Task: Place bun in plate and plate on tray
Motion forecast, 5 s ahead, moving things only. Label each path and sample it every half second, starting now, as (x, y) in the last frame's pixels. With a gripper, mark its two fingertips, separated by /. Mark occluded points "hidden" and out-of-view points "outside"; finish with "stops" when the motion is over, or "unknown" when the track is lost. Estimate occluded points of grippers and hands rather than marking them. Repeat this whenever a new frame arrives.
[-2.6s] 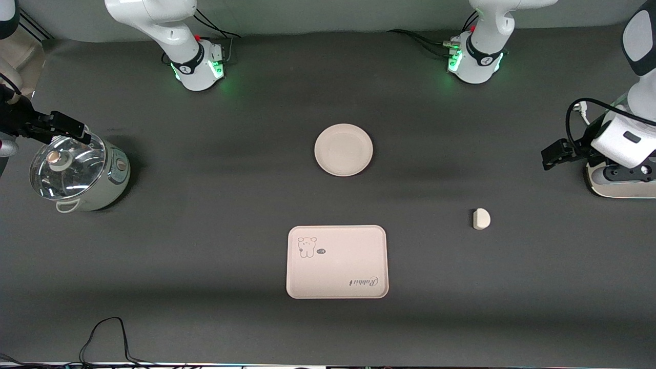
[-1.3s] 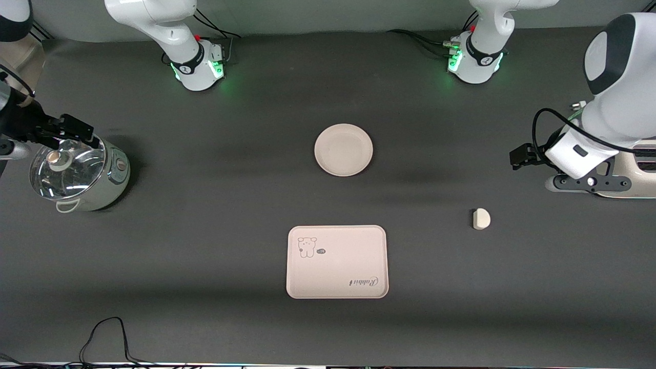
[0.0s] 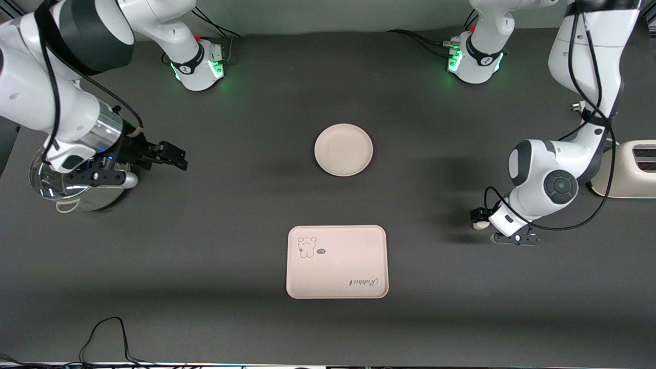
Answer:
small white bun: (481, 218) (480, 219) (479, 221) (489, 208) (513, 177) (537, 145) hidden hidden hidden hidden (341, 152)
robot's left gripper: (476, 220)/(503, 221) (470, 220)/(497, 222) (470, 221)/(487, 221) (476, 218)/(482, 218) (521, 169)/(529, 169) (532, 142)/(541, 142) (435, 142)/(443, 141) (358, 139)/(366, 137) (341, 150)/(348, 148) (336, 149)/(349, 145) (336, 157)/(361, 147)
robot's right gripper: (152, 167)/(186, 167) (182, 167)/(215, 168) (204, 182)/(236, 183) (218, 187)/(250, 188) (226, 188)/(258, 189) (229, 187)/(260, 188) (228, 187)/(260, 188) (236, 183)/(267, 183) (246, 182)/(277, 182) stops

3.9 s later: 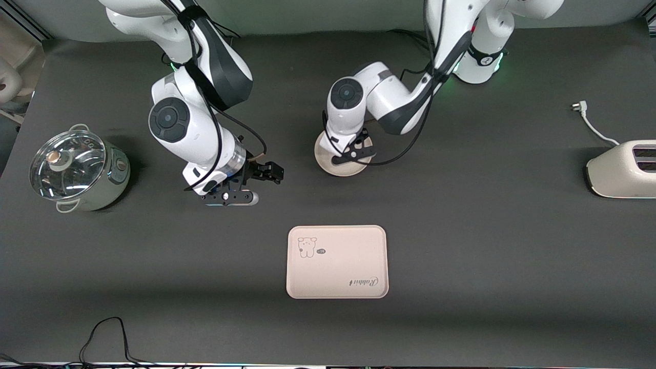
small white bun: hidden hidden hidden (341, 152) (341, 152) (341, 152) (341, 152) (338, 156) (334, 176) (335, 214) (330, 253)
round beige plate: (343, 150) (343, 150) (343, 150) (343, 150) (343, 150) (343, 150) (343, 150) (340, 154) (337, 174) (339, 211) (335, 250)
robot's left gripper: (341, 148)/(348, 146) (338, 149)/(348, 146) (332, 153)/(356, 144) (383, 178)/(412, 166) (486, 199)/(519, 188) (520, 193)/(556, 183) (533, 177)/(570, 166) (530, 171)/(570, 167) (539, 162)/(581, 162) (532, 157)/(574, 157) (538, 154)/(581, 154)
robot's right gripper: (246, 182)/(277, 181) (245, 182)/(277, 182) (246, 183)/(277, 182) (265, 177)/(295, 175) (290, 164)/(318, 161) (306, 162)/(330, 158) (307, 158)/(327, 154) (311, 158)/(313, 158) (303, 170)/(304, 170) (304, 207)/(306, 207) (299, 252)/(300, 252)

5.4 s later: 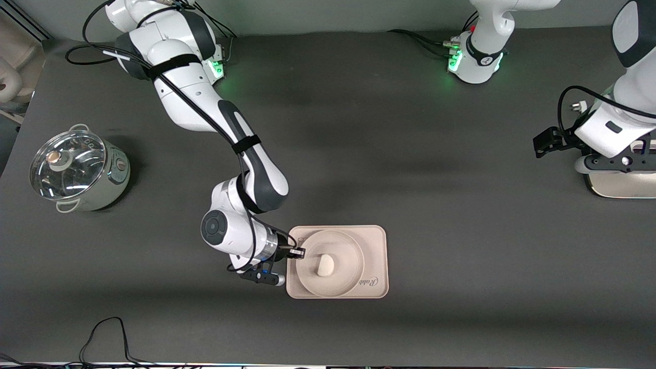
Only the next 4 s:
robot's right gripper: (299, 256)/(300, 256) (298, 254)/(308, 255) (281, 261)/(308, 260) (241, 246)/(273, 245) (109, 210)/(145, 211) (69, 179)/(103, 180) (72, 172)/(105, 174) (76, 170)/(111, 171) (78, 167)/(115, 167)

